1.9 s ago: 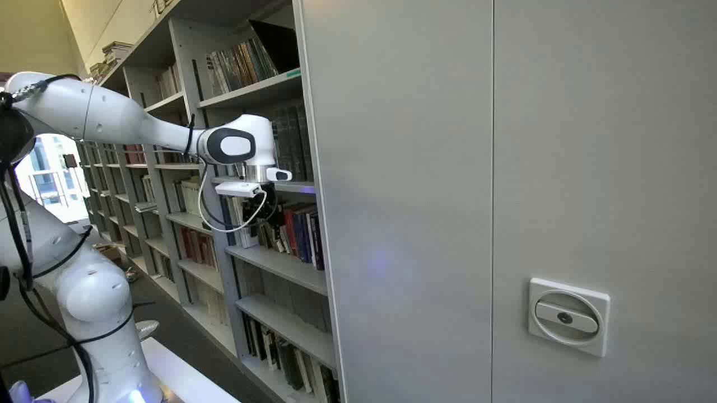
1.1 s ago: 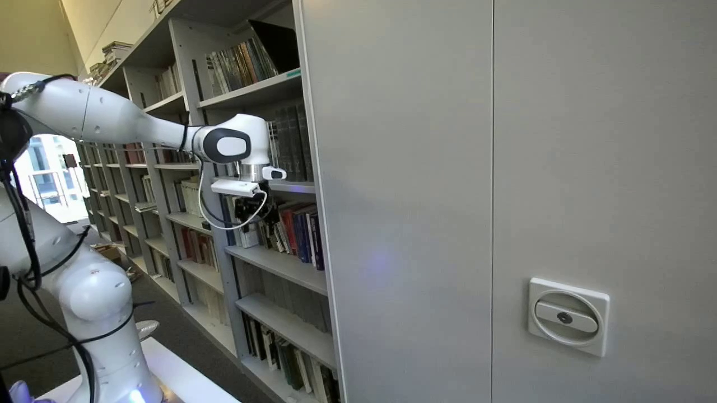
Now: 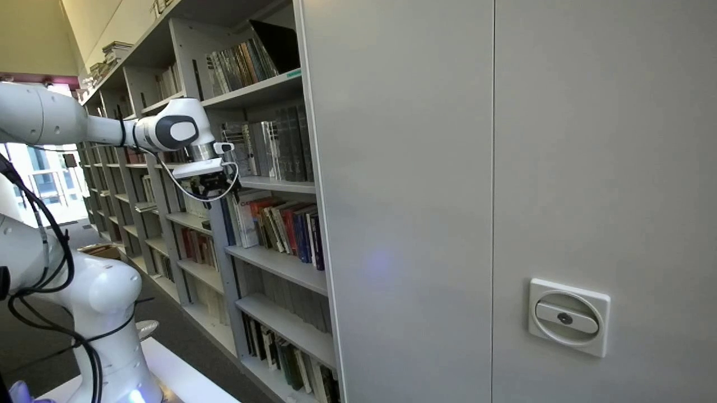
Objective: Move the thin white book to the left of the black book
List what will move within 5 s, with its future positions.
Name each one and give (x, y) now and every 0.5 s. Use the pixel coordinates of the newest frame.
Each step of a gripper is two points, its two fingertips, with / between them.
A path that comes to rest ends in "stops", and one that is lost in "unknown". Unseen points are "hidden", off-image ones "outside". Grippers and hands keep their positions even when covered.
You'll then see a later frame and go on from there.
gripper: (237, 203)/(212, 208) (237, 203)/(211, 208) (214, 189)/(191, 200) (192, 169)/(169, 180) (193, 168)/(170, 178) (197, 169)/(175, 180) (215, 173)/(195, 183) (221, 171)/(201, 177) (221, 173)/(201, 179) (222, 167)/(203, 172) (224, 160)/(206, 165)

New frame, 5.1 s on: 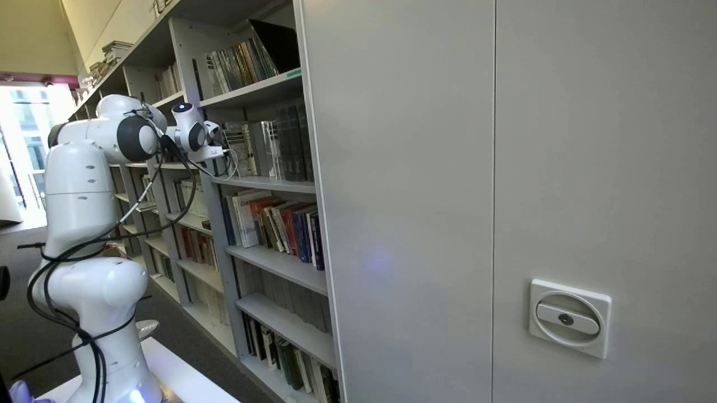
gripper: (226, 161)/(207, 166) (235, 165)/(217, 168) (238, 167)/(220, 169) (245, 165)/(228, 167) (242, 167)/(226, 168) (240, 168)/(232, 169) (240, 167)/(238, 168) (242, 167)/(240, 167) (244, 167)/(242, 167) (243, 171)/(235, 172) (236, 169)/(219, 170)

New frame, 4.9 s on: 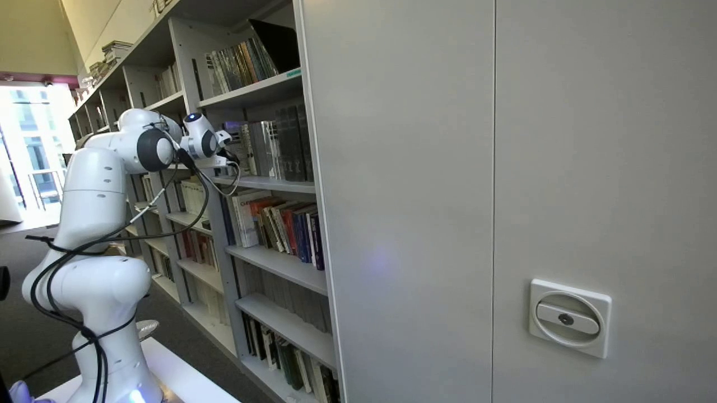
gripper: (238, 170)/(221, 171) (235, 163)/(217, 165) (237, 157)/(220, 161) (238, 156)/(222, 160) (238, 157)/(226, 160) (236, 158)/(233, 159) (236, 158)/(234, 158) (215, 160)/(212, 160) (214, 157)/(211, 157) (221, 154)/(218, 154) (229, 151)/(227, 151)

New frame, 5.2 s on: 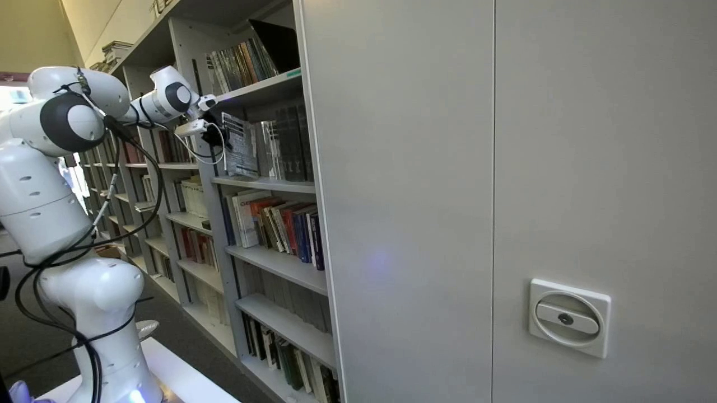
thin white book: (241, 146) (237, 146) (249, 146) (252, 140) (255, 134) (256, 132) (255, 132) (253, 132) (257, 134) (262, 136) (270, 136)
gripper: (231, 149)/(229, 149) (229, 148)/(227, 149) (239, 149)/(237, 150) (248, 139)/(247, 139) (248, 136)/(247, 137) (247, 137)/(246, 137) (244, 137)/(243, 138) (243, 136)/(242, 136) (246, 136)/(246, 136) (254, 141)/(253, 142) (264, 140)/(263, 140)

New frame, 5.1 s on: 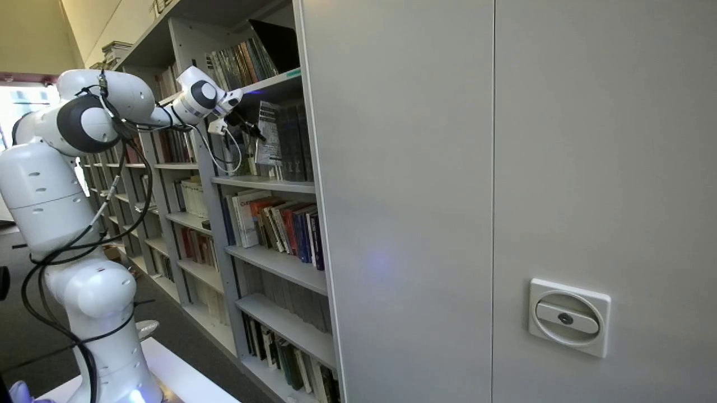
thin white book: (271, 135) (277, 143) (279, 147) stops
gripper: (265, 140)/(264, 140) (275, 149)/(274, 149) (278, 153)/(277, 153) (275, 154)/(273, 154) (275, 154)/(273, 154) (279, 154)/(277, 154) (281, 154)/(280, 154) (284, 154)/(279, 154) (284, 153)/(272, 154) (280, 147)/(267, 149) (276, 141)/(264, 144)

